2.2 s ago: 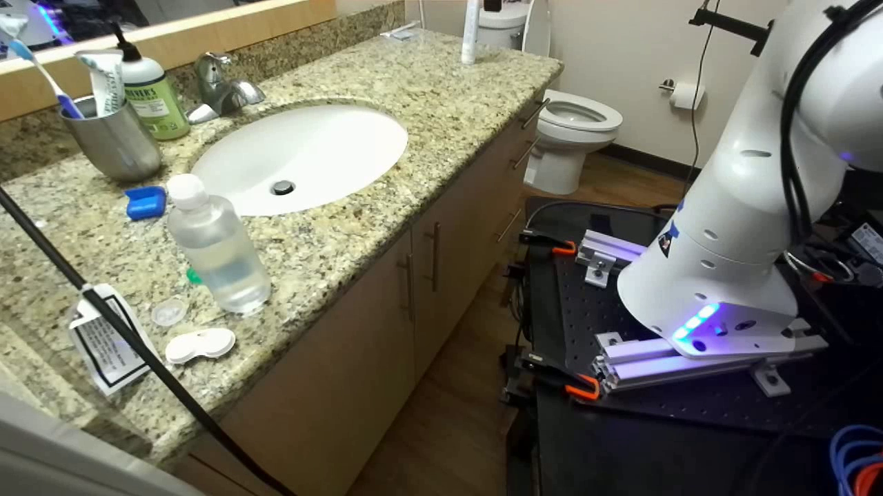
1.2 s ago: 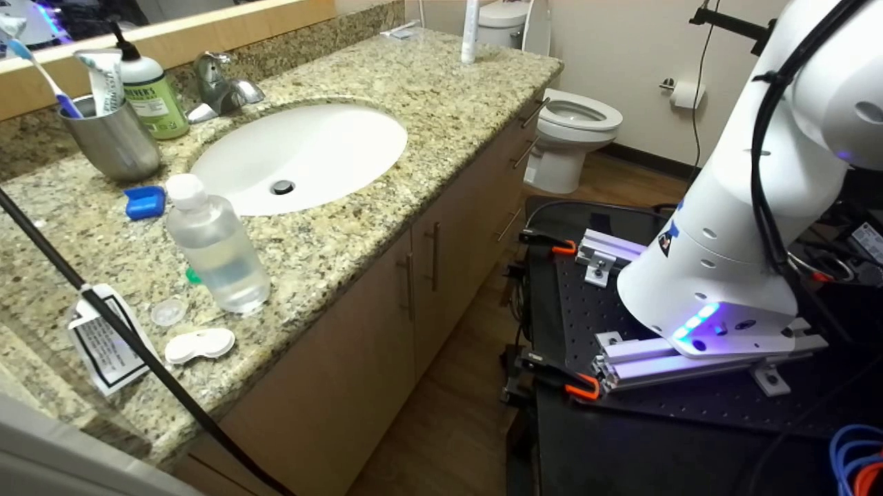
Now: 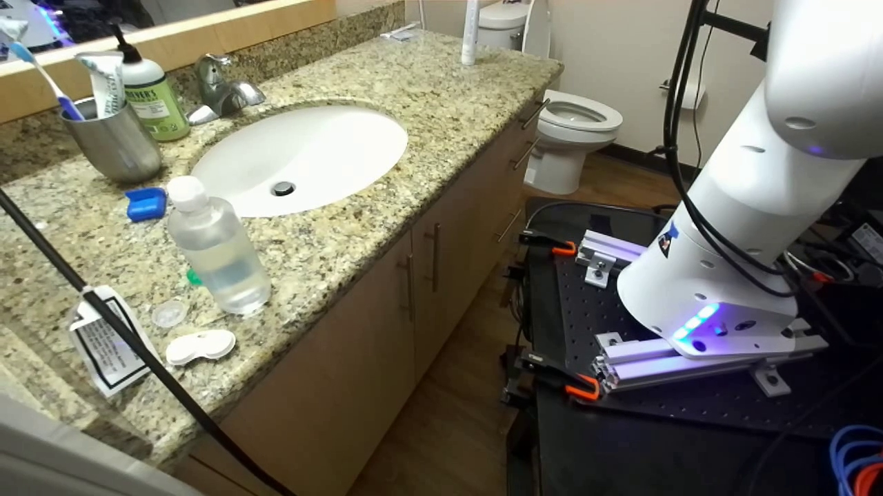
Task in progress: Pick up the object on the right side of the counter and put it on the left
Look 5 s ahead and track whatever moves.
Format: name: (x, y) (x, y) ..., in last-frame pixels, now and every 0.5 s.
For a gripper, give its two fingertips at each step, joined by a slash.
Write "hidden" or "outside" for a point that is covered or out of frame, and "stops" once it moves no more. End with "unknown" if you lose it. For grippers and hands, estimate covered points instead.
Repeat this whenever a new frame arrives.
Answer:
white lotion tube: (470, 29) (470, 29) (470, 29) (470, 29) (470, 29) (461, 24) (441, 15) (428, 8) hidden hidden (411, 4)

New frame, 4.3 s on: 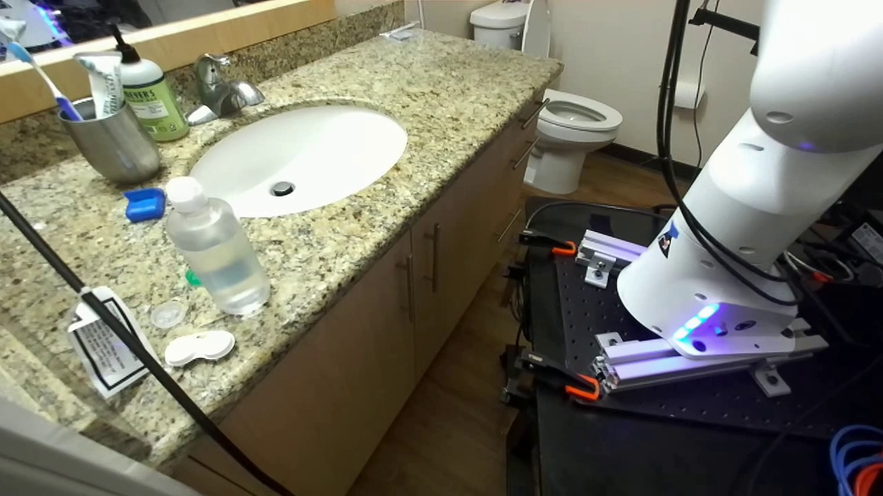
white lotion tube: hidden (411, 3) (408, 7) (394, 14) (390, 17) (391, 15) (397, 18) (372, 27) (276, 39) (200, 42) (123, 45)

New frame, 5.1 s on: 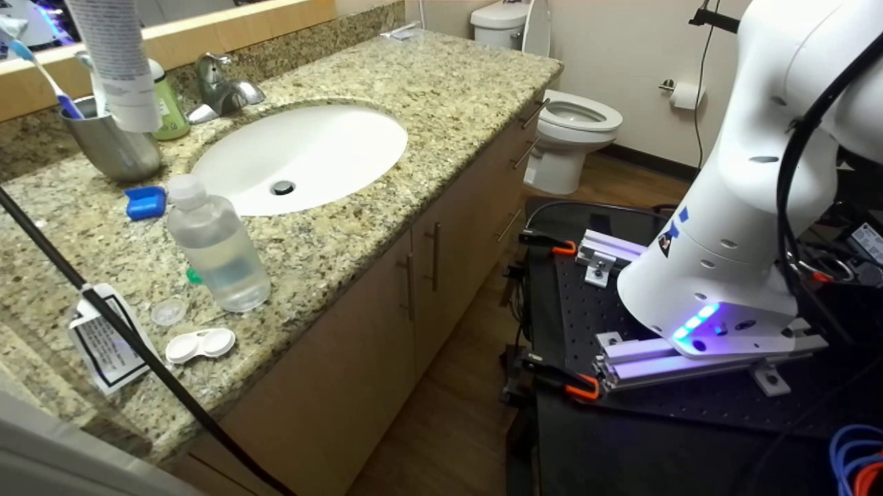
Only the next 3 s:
white lotion tube: (113, 45) (114, 74) (114, 102) (129, 132) (148, 160) (152, 168) (152, 168)
black robot gripper: outside outside (117, 109)/(110, 96) (129, 125)/(122, 112) (141, 151)/(135, 138) (142, 160)/(135, 146) (142, 158)/(135, 145)

